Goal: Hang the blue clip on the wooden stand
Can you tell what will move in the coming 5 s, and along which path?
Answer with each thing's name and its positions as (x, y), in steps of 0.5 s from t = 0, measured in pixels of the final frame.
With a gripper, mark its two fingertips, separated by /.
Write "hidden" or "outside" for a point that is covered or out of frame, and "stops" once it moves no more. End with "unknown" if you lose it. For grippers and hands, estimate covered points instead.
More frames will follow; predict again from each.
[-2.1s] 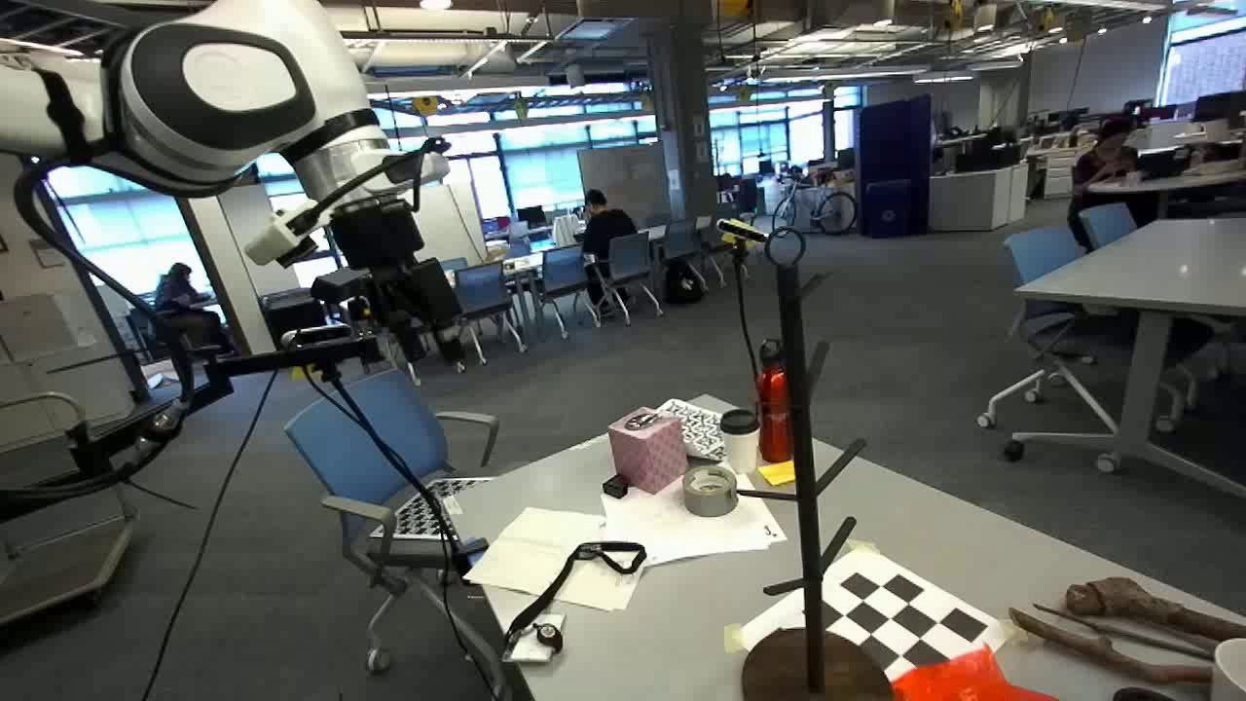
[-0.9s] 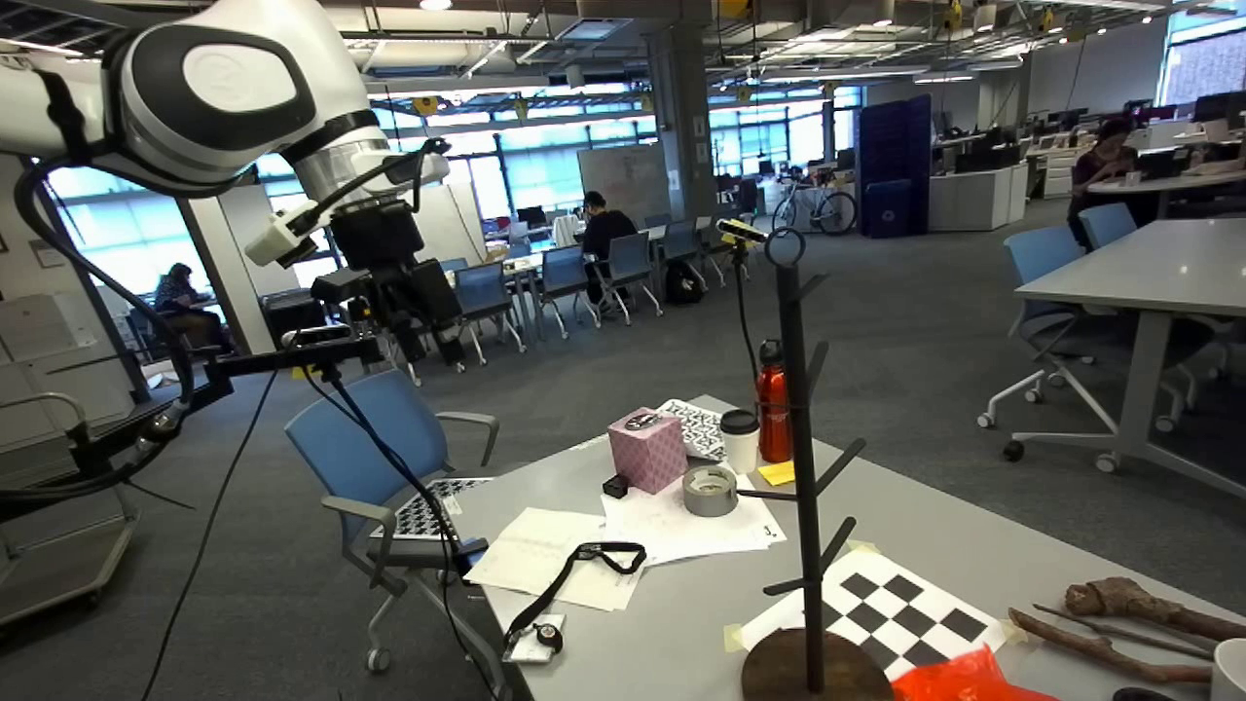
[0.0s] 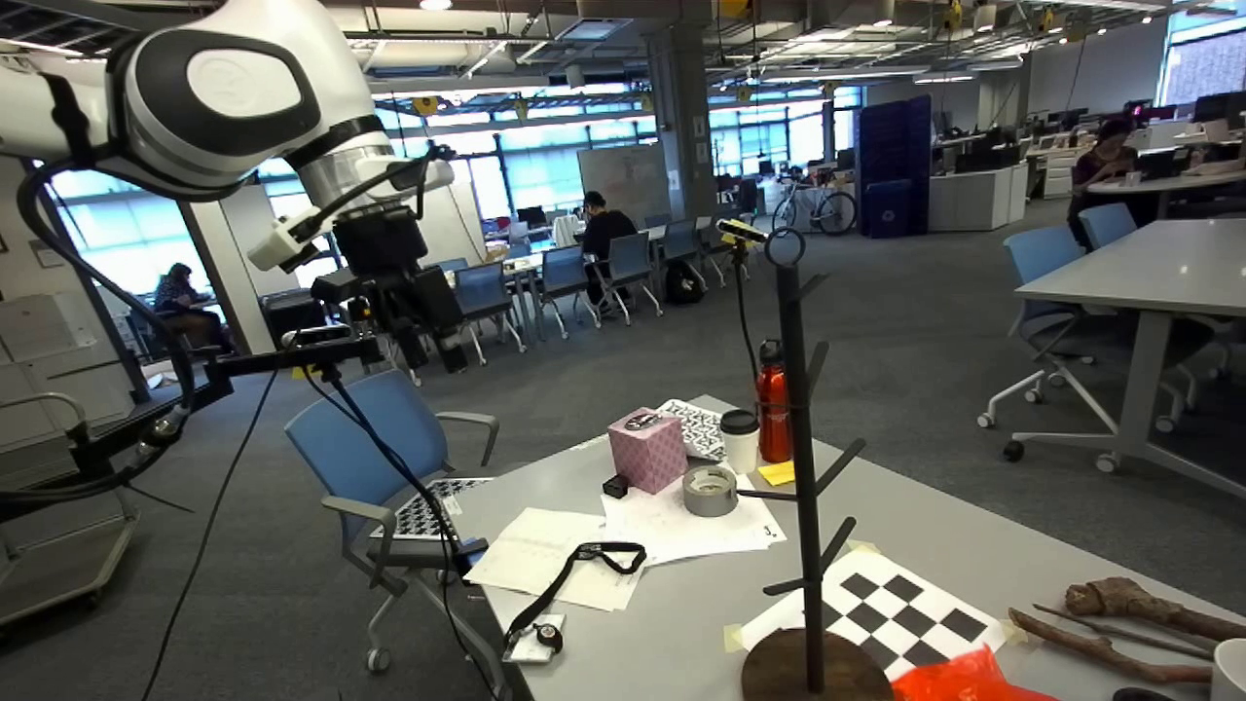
gripper: (456, 370)/(421, 366) (449, 425)/(419, 412) (432, 476)/(411, 456) (431, 477)/(410, 457) (477, 494)/(456, 470) (514, 579)/(497, 537) (521, 625)/(508, 573) (529, 630)/(515, 578) (581, 681)/(566, 616) outside/(578, 644) outside/(583, 646)

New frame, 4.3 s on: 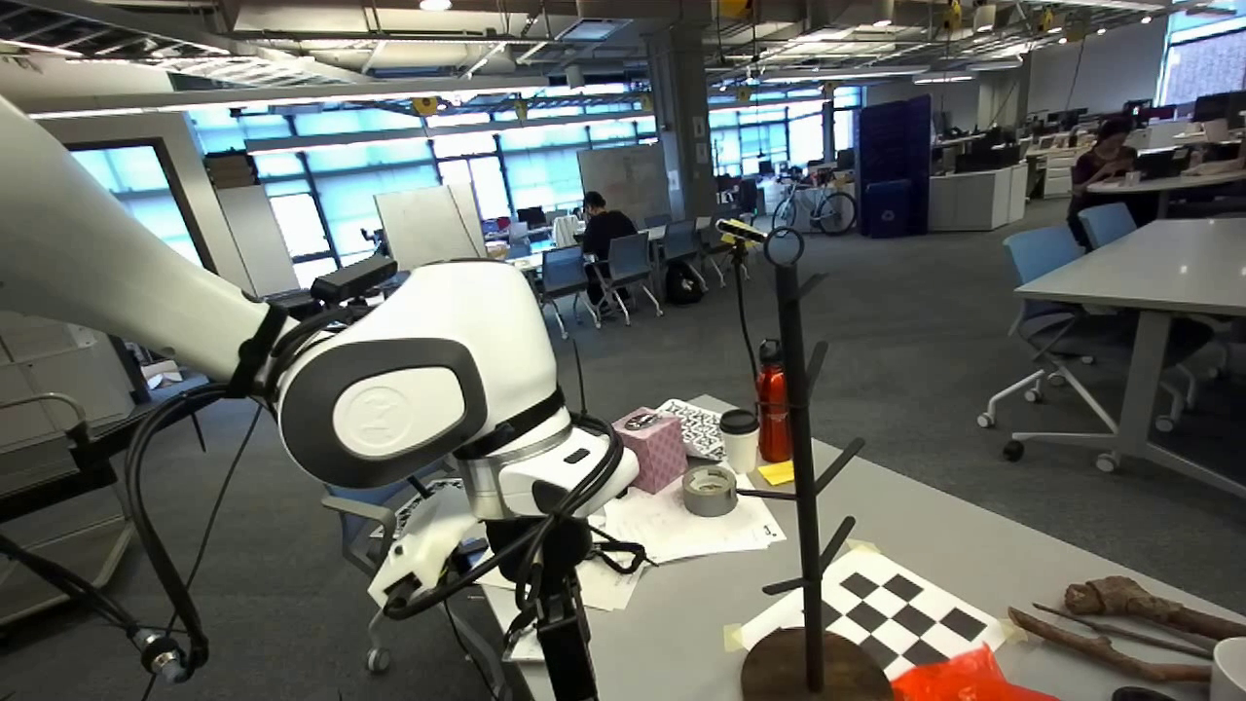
gripper: outside/(578, 645) outside/(578, 645) outside/(607, 659) outside outside outside outside outside outside outside outside

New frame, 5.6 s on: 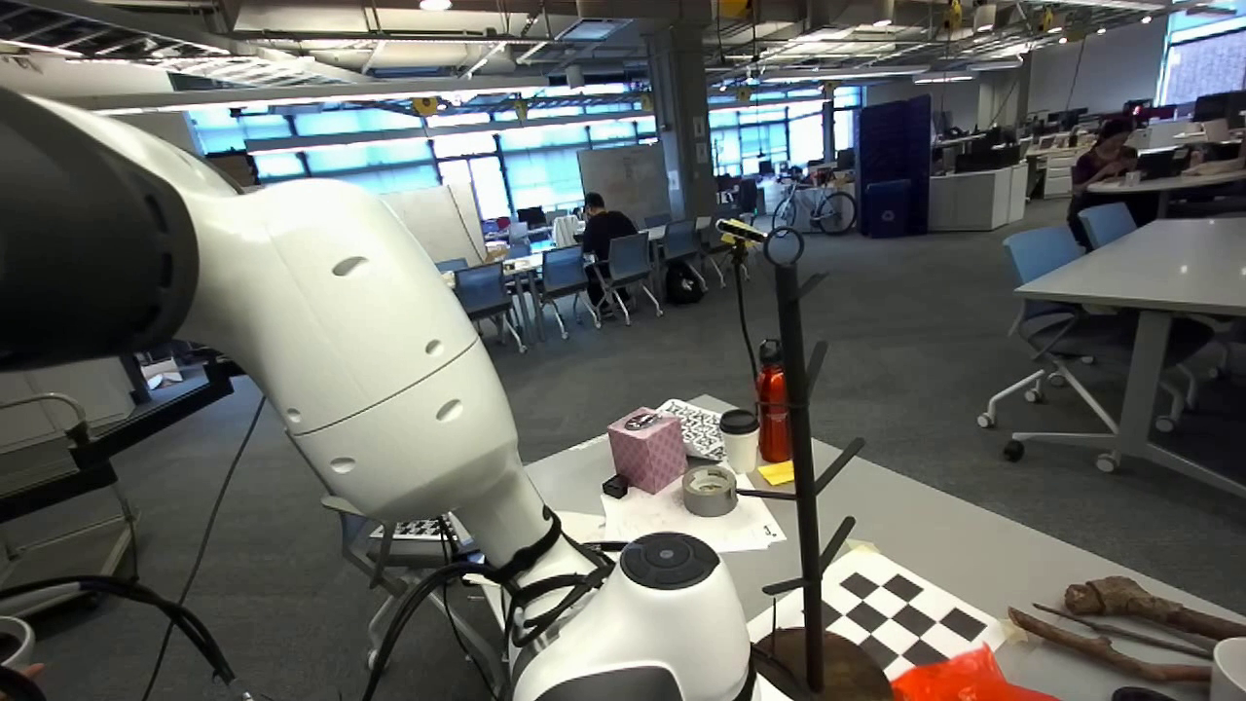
blue clip: hidden hidden hidden hidden hidden hidden (750, 613) (735, 572) (721, 535) (715, 526) (712, 519)
gripper: outside outside outside outside outside outside/(741, 681) (783, 646)/(743, 611) (764, 574)/(726, 551) (749, 541)/(714, 524) (745, 534)/(710, 518) (741, 525)/(706, 509)

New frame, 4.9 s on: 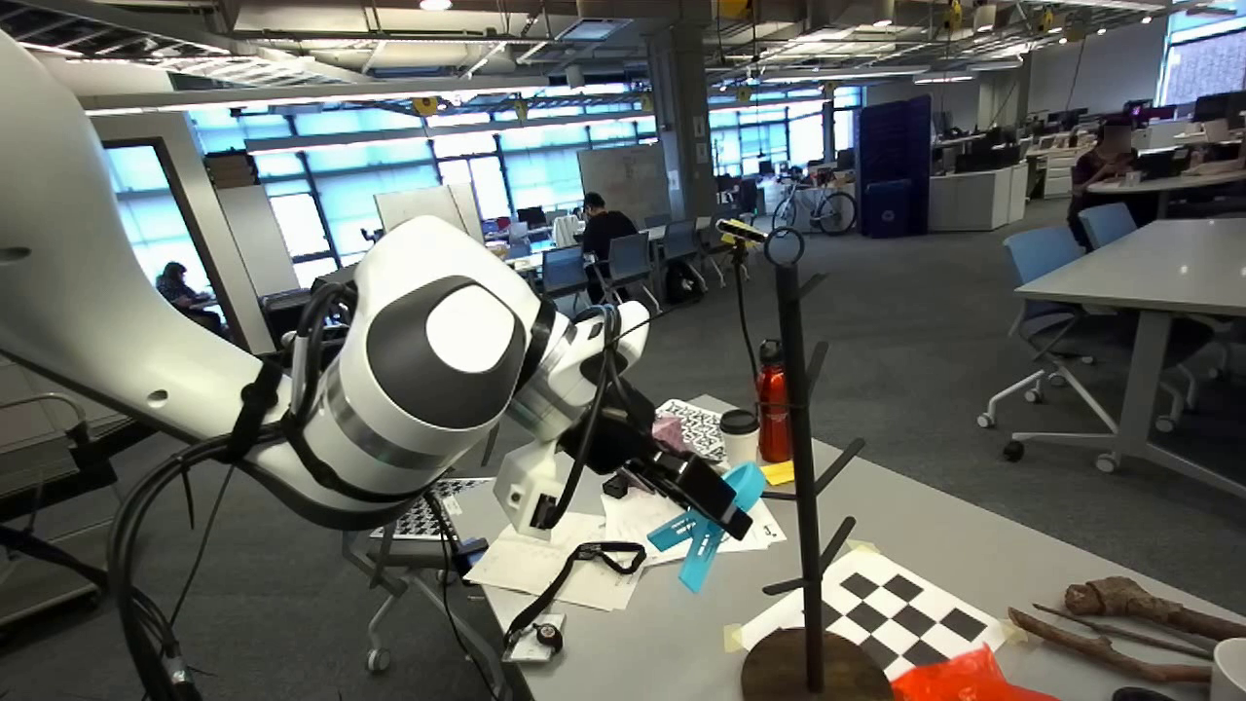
blue clip: (713, 520) (709, 515) (713, 524) (733, 529) (755, 535) stops
gripper: (742, 527)/(707, 511) (736, 522)/(701, 507) (741, 532)/(705, 516) (751, 533)/(714, 517) (756, 547)/(701, 522) (749, 562)/(696, 532) (717, 568)/(668, 537) (678, 550)/(633, 524) (647, 549)/(608, 524) (623, 532)/(587, 511) (621, 533)/(585, 512)

